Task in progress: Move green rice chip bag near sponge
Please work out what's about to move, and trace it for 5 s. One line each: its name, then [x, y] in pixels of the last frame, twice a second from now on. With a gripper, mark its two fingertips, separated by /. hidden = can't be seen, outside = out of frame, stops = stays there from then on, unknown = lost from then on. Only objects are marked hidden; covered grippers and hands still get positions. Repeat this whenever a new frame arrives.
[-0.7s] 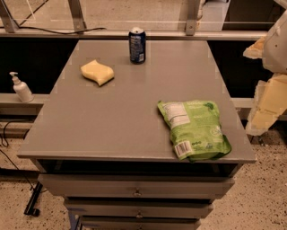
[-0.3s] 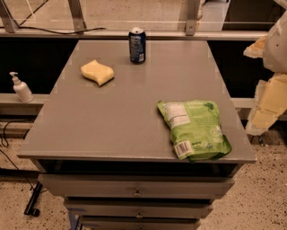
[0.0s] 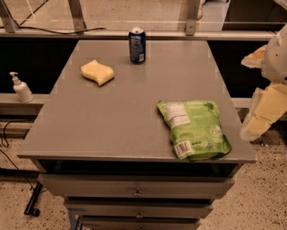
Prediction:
green rice chip bag: [195, 129] [195, 129] [195, 129] [193, 130] [188, 131] [189, 126] [189, 110] [186, 95] [169, 90] [150, 87] [137, 86]
robot gripper: [245, 137]/[242, 63] [225, 148]/[232, 85] [210, 153]/[222, 102] [201, 154]/[213, 115] [199, 152]/[204, 127] [200, 139]/[202, 127] [199, 119]/[202, 108] [194, 102]/[197, 92] [175, 96]/[179, 86] [154, 91]/[158, 83] [141, 91]/[145, 83]

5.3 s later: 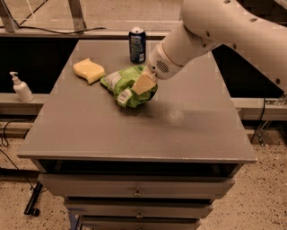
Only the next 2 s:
green rice chip bag: [130, 86] [123, 86] [117, 87] [114, 89] [112, 91]
yellow sponge: [89, 71] [85, 70] [83, 70] stops
robot gripper: [134, 90]/[138, 83] [127, 91]/[131, 83] [121, 91]/[125, 84] [117, 93]/[123, 82] [113, 97]/[122, 75]

